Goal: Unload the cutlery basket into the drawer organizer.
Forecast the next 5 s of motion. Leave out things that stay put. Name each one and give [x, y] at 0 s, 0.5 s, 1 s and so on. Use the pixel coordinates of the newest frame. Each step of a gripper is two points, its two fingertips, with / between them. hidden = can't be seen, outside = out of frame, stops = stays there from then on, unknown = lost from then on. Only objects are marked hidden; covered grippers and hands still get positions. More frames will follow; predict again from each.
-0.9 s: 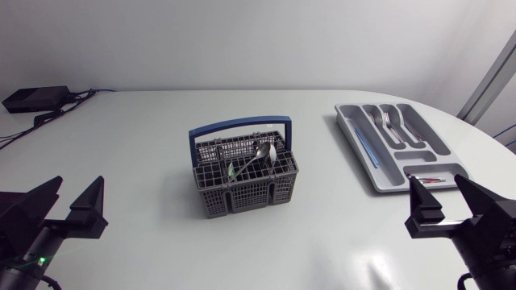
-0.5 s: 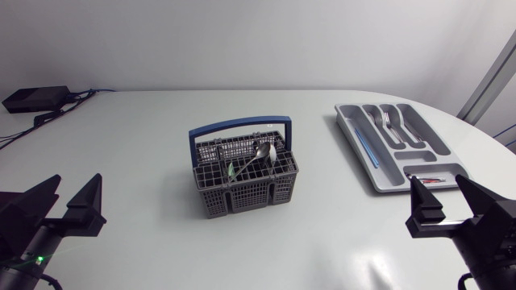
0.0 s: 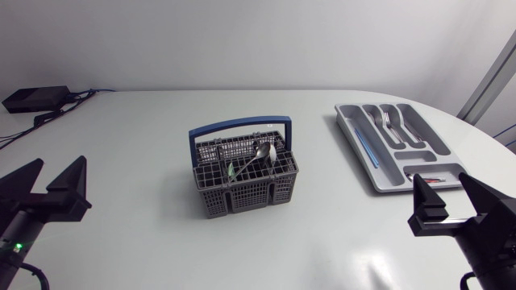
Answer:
robot's left gripper: [47, 163]/[93, 162] [51, 135]/[96, 131] [71, 114]/[118, 112] [100, 123]/[144, 136] [135, 137]/[171, 163] [188, 148]/[215, 181] [224, 152]/[247, 177] [236, 160]/[253, 177] [242, 160]/[256, 175] stops
robot's right gripper: [412, 176]/[460, 176] [420, 153]/[469, 154] [418, 127]/[468, 129] [396, 125]/[445, 122] [373, 145]/[418, 140] [337, 180]/[371, 166] [330, 183]/[362, 169] [317, 182]/[348, 167] [315, 180]/[346, 164] [317, 184]/[348, 168] [319, 190]/[349, 173]

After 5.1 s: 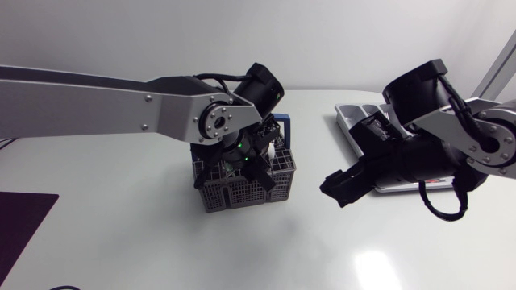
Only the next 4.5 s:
metal spoon: hidden hidden hidden hidden [271, 121] [285, 118] [299, 114] [308, 114] [315, 115] [323, 116]
robot's left gripper: [246, 163]/[255, 174] [251, 166]/[251, 167] [255, 158]/[255, 158] [259, 134]/[259, 134] [279, 125]/[280, 125] [304, 123]/[305, 123] [308, 123]/[309, 123] [311, 120]/[312, 120] [306, 118]/[317, 120] [293, 120]/[322, 125]
robot's right gripper: [319, 192]/[349, 175] [321, 196]/[351, 178] [322, 200]/[352, 182] [321, 196]/[351, 177] [313, 183]/[342, 165] [294, 165]/[321, 148] [286, 147]/[312, 134] [289, 138]/[301, 133] [293, 134]/[294, 134] [308, 137]/[308, 137]

